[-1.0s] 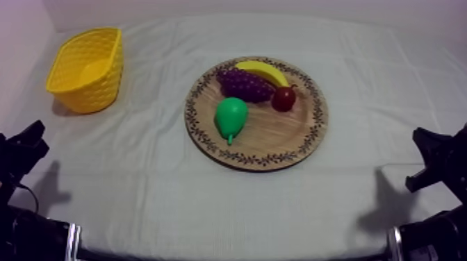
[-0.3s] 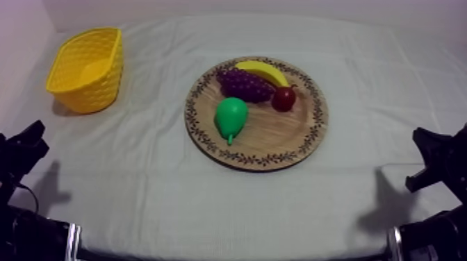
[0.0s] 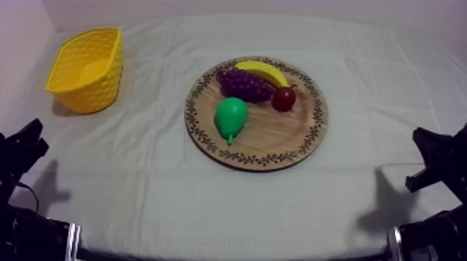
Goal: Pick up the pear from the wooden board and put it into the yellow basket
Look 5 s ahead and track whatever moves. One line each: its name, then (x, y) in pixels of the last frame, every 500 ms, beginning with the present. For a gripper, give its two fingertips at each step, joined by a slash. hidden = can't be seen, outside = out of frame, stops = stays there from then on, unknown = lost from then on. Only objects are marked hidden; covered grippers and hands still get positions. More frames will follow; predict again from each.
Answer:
robot's left gripper: (40, 125)/(40, 125) (26, 96)/(26, 96) (16, 6)/(16, 6) outside outside (196, 46)/(196, 46) (188, 69)/(222, 73) (193, 78)/(246, 85) (206, 99)/(252, 108) (204, 105)/(248, 116) (208, 111)/(241, 120)

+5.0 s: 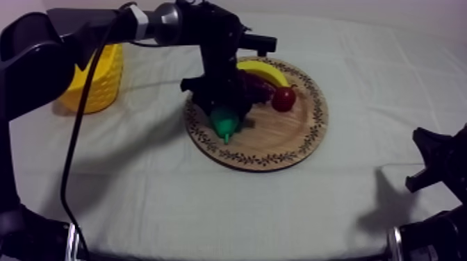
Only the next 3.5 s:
green toy pear: (225, 118) (213, 92) (167, 78) (112, 67) (83, 61) (93, 63) stops
robot's left gripper: (208, 111)/(241, 120) (204, 97)/(235, 103) (131, 9)/(167, 5) (57, 19)/(89, 11) (56, 46)/(93, 38) (34, 16)/(66, 6) (3, 5)/outside outside

